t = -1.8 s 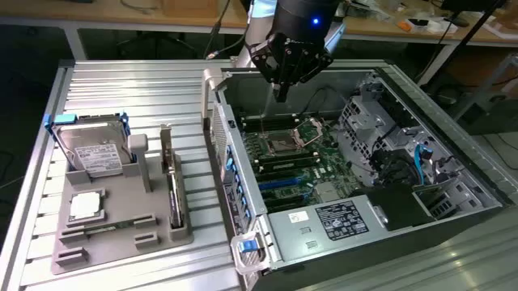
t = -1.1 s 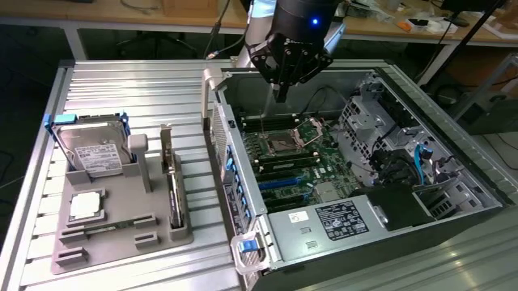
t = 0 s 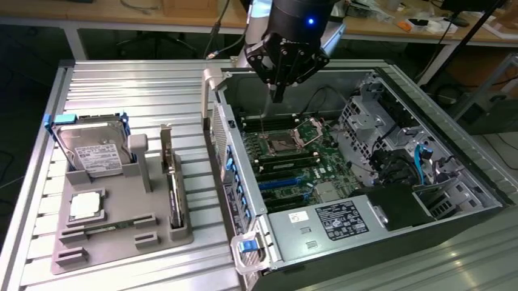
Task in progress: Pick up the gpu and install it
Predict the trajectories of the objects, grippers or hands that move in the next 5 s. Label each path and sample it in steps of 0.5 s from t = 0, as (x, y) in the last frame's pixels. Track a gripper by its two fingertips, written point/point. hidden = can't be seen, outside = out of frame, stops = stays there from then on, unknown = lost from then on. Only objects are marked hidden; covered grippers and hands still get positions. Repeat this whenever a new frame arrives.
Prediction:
gripper: (275, 98)/(275, 98) (272, 98)/(272, 98) (268, 98)/(267, 98) (262, 99)/(262, 99) (259, 99)/(259, 99) (257, 99)/(256, 99) (255, 99)/(254, 99) (253, 99)/(252, 99) (251, 99)/(250, 99) (247, 99)/(247, 99) (244, 100)/(244, 100)

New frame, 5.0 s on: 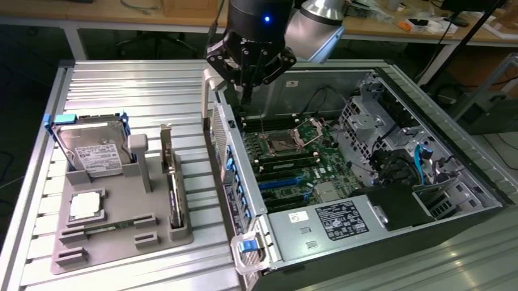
gripper: (244, 100)/(244, 100) (242, 100)/(242, 100) (240, 100)/(239, 100) (237, 100)/(236, 100) (234, 100)/(233, 100) (226, 101)/(226, 101) (217, 101)/(217, 101) (215, 101)/(214, 101) (212, 101)/(212, 101) (210, 102)/(209, 102) (207, 102)/(207, 102)

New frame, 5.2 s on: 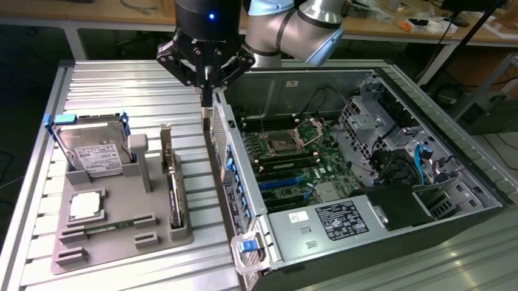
gripper: (207, 102)/(206, 102) (204, 102)/(204, 102) (203, 102)/(203, 102) (202, 102)/(202, 102) (201, 102)/(200, 102) (198, 102)/(198, 102) (196, 102)/(196, 102) (194, 103)/(194, 103) (192, 103)/(192, 103) (190, 103)/(190, 103) (188, 103)/(187, 103)

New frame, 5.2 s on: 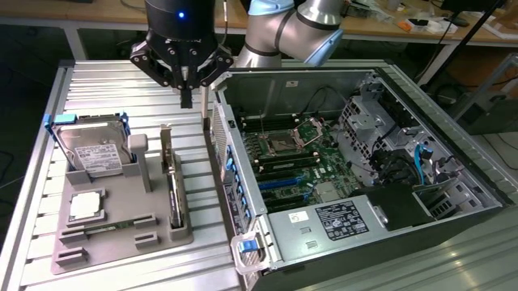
gripper: (187, 103)/(186, 103) (184, 103)/(184, 103) (182, 103)/(182, 103) (178, 104)/(178, 104) (175, 104)/(175, 104) (172, 104)/(171, 104) (168, 104)/(167, 104) (164, 104)/(164, 104) (162, 104)/(162, 104) stops

